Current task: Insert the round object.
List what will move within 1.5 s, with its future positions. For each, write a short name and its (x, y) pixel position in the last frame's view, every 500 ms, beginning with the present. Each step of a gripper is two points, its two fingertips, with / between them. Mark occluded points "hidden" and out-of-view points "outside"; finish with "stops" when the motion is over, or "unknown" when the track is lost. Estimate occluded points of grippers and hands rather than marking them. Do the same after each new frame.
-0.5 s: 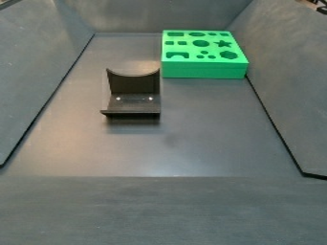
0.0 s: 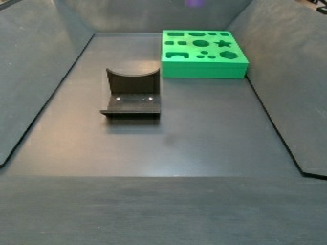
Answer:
purple cylinder: (195, 1) (193, 9) (204, 25) (203, 37)
robot gripper: outside (183, 6)/(204, 6) (194, 22)/(215, 23) (194, 35)/(213, 36)

